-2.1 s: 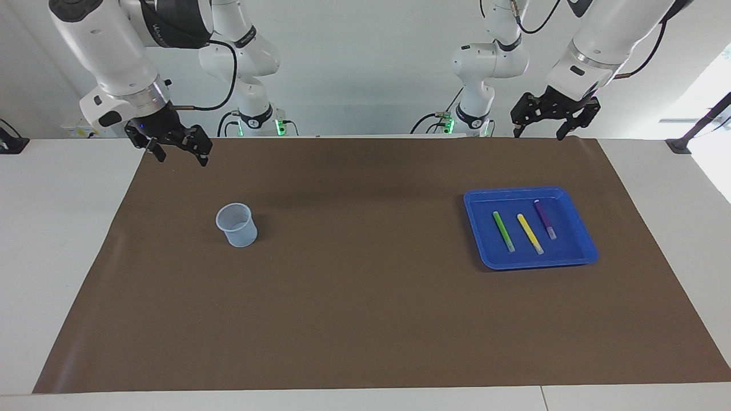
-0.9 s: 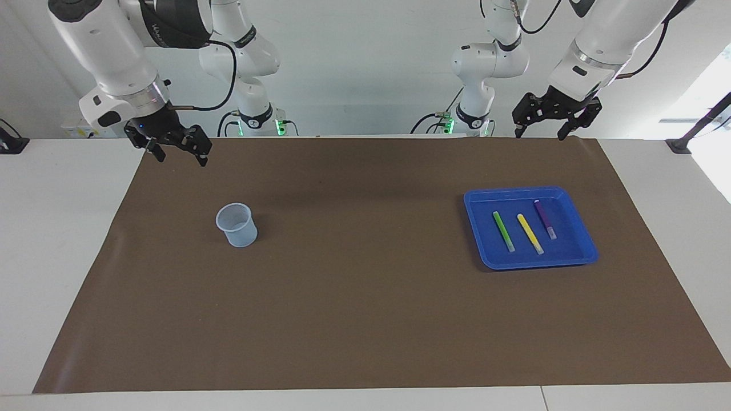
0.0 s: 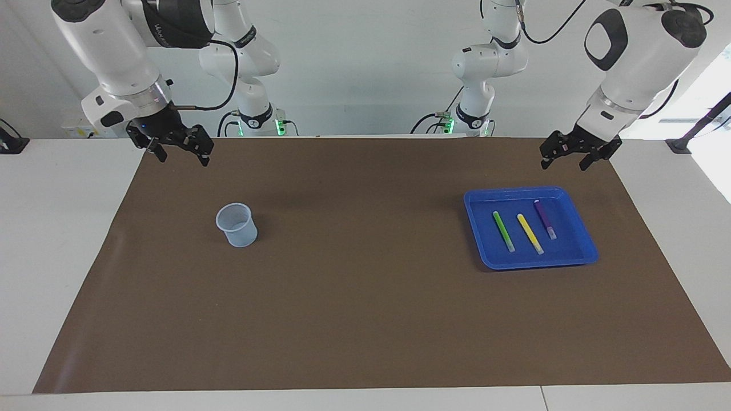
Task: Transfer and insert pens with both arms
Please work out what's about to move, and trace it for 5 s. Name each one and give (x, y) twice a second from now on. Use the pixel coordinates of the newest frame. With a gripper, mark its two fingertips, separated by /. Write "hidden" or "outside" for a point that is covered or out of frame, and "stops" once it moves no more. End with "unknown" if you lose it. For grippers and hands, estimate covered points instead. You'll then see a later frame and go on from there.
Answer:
purple pen: (545, 219) (545, 219) (545, 219) (545, 219) (545, 219) (545, 219) (548, 220) (552, 220) (536, 209) (507, 192) (453, 174)
robot's left gripper: (543, 166)/(579, 167) (551, 198)/(583, 200) (539, 224)/(569, 227) (537, 229)/(566, 233) (537, 228)/(563, 232) (538, 229)/(559, 230) (547, 234)/(555, 234) (552, 235)/(558, 235) (556, 229)/(561, 229) (524, 213)/(529, 211) (454, 190)/(457, 186)

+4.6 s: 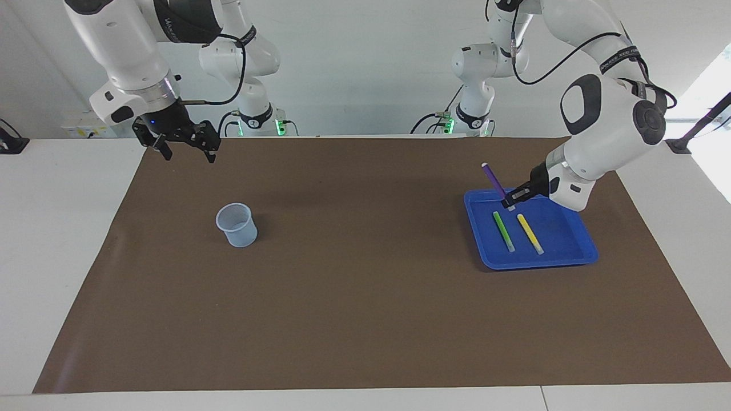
purple pen: (498, 187) (434, 168) (381, 159) (358, 159) (350, 161) (345, 160) stops
robot's left gripper: (505, 206)/(509, 204) (440, 185)/(443, 181) (391, 175)/(392, 170) (364, 172)/(364, 166) (356, 173)/(355, 168) (353, 174)/(352, 168) (351, 172)/(349, 167) (351, 173)/(350, 168) (351, 174)/(350, 168) (353, 177)/(350, 167) (363, 182)/(353, 153)
robot's right gripper: (172, 157)/(212, 160) (172, 156)/(212, 159) (192, 156)/(230, 156) (228, 154)/(262, 146) (275, 146)/(306, 135) (297, 145)/(329, 133) (308, 161)/(340, 146) (315, 160)/(345, 145) (330, 157)/(337, 153) stops

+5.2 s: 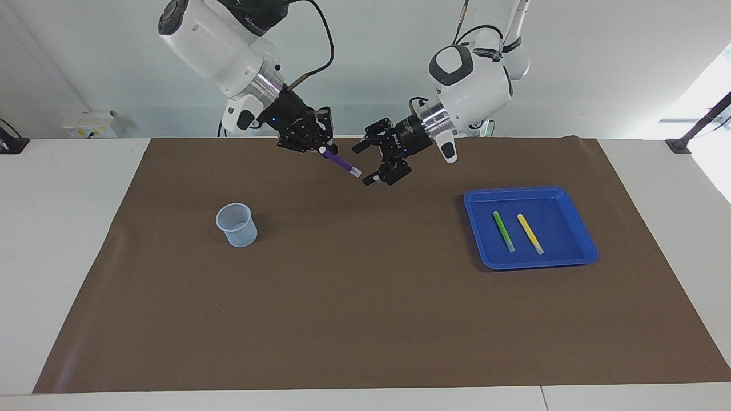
purple pen: (340, 161) (312, 173) (284, 186) (261, 196) (247, 202) (232, 208) (224, 212) (228, 217) (232, 223) (237, 229) (240, 231)
robot's left gripper: (365, 183)/(355, 154) (395, 192)/(389, 163) (434, 193)/(438, 167) (482, 194)/(499, 178) (514, 215)/(542, 208) (523, 233)/(554, 233) (516, 235)/(544, 235) (514, 232)/(540, 232) (516, 234)/(536, 234) (523, 235)/(529, 235) (526, 235)/(532, 235)
robot's right gripper: (330, 158)/(336, 155) (317, 164)/(324, 162) (283, 179)/(290, 177) (251, 189)/(258, 188) (236, 196)/(244, 194) (225, 200)/(232, 199) (217, 205)/(224, 204) (224, 213)/(230, 212) (224, 214)/(232, 212) (203, 216)/(238, 207) (181, 205)/(221, 198)

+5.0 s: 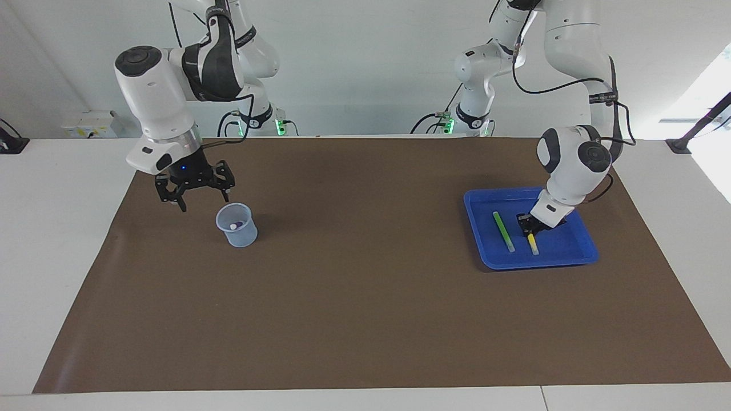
yellow pen: (530, 234) (538, 229) (528, 213) (505, 203) (423, 174) (368, 162) (346, 157) (334, 156) stops
robot's left gripper: (526, 235)/(532, 235) (537, 228)/(543, 228) (526, 215)/(531, 213) (475, 198)/(478, 194) (414, 177)/(415, 171) (367, 166)/(367, 160) (340, 161)/(340, 155) (330, 161)/(329, 155) stops
robot's right gripper: (182, 206)/(222, 198) (164, 187)/(206, 181) (156, 169)/(199, 167) (160, 169)/(203, 167) (172, 168)/(217, 164) (198, 162)/(240, 156) (251, 158)/(288, 146) (289, 152)/(325, 136) (299, 159)/(332, 145) (314, 159)/(335, 150) (323, 158)/(330, 155)

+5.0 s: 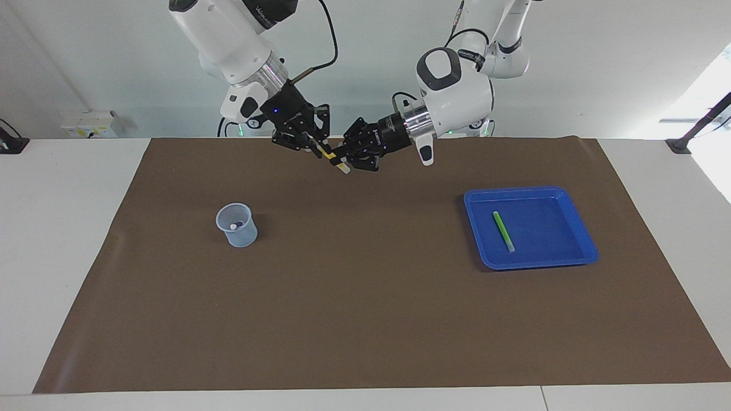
yellow pen: (332, 158) (313, 164) (254, 183) (223, 199) (223, 212) (226, 218) (228, 225) stops
robot's left gripper: (331, 163)/(329, 157) (338, 168)/(331, 145) (350, 176)/(340, 145) (395, 189)/(398, 163) (462, 201)/(475, 180) (502, 207)/(527, 199) (501, 229)/(530, 228) (496, 235)/(526, 236) (494, 238)/(520, 239) (502, 239)/(507, 239) (505, 239)/(510, 239)
robot's right gripper: (323, 158)/(330, 155) (306, 162)/(313, 159) (241, 184)/(248, 183) (213, 196)/(220, 194) (216, 207)/(223, 205) (219, 217)/(226, 215) (199, 218)/(230, 211) (174, 197)/(214, 191) (157, 162)/(200, 163) (164, 166)/(205, 168) (167, 166)/(208, 168)

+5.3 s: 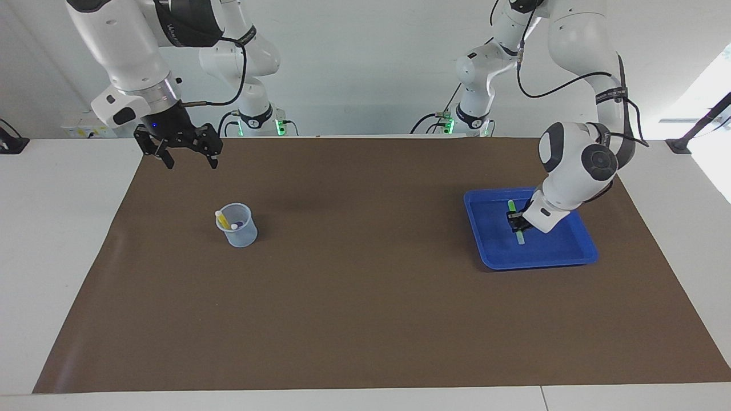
green pen: (516, 223) (493, 205) (443, 183) (387, 172) (350, 167) (341, 166) (340, 167) (332, 171) (313, 180) (268, 194) (236, 203)
robot's left gripper: (513, 231)/(519, 231) (496, 210)/(500, 208) (443, 191)/(445, 186) (374, 181)/(374, 175) (350, 177)/(350, 171) (344, 176)/(344, 170) (344, 178)/(343, 172) (344, 180)/(343, 171) (354, 189)/(350, 158) (378, 203)/(369, 170) (389, 209)/(383, 180)
robot's right gripper: (174, 166)/(214, 167) (173, 166)/(214, 166) (174, 166)/(214, 167) (215, 166)/(254, 161) (293, 159)/(331, 148) (310, 166)/(346, 155) (326, 169)/(339, 165) (331, 168)/(338, 165) (297, 182)/(305, 180) (232, 193)/(240, 191) (232, 201)/(239, 200)

